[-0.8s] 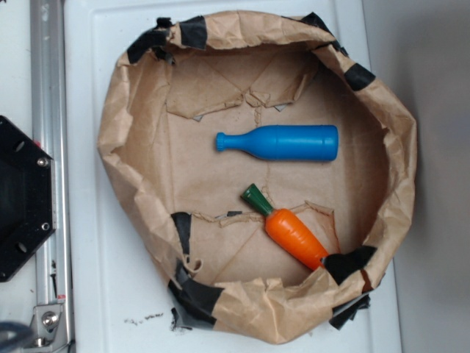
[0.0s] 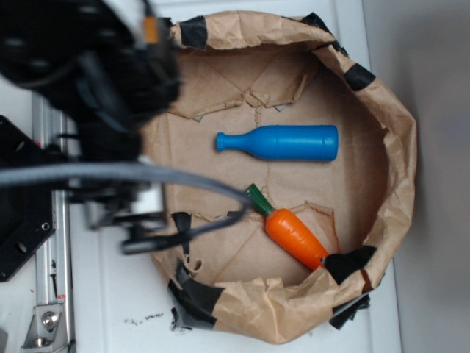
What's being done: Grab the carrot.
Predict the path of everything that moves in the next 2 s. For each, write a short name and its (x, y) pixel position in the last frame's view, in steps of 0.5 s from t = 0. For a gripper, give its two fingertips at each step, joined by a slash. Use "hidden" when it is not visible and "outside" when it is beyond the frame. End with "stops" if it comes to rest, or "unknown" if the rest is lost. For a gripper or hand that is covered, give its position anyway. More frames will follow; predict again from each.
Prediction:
orange toy carrot: (291, 232) (292, 234) (293, 236) (295, 243) (300, 249)
blue plastic bottle: (282, 143) (282, 143) (282, 143) (281, 124) (283, 120)
robot's right gripper: (143, 107)/(144, 200) (307, 125)/(308, 199) (300, 193)/(275, 257) (289, 207)/(264, 265) (295, 235)/(275, 281)

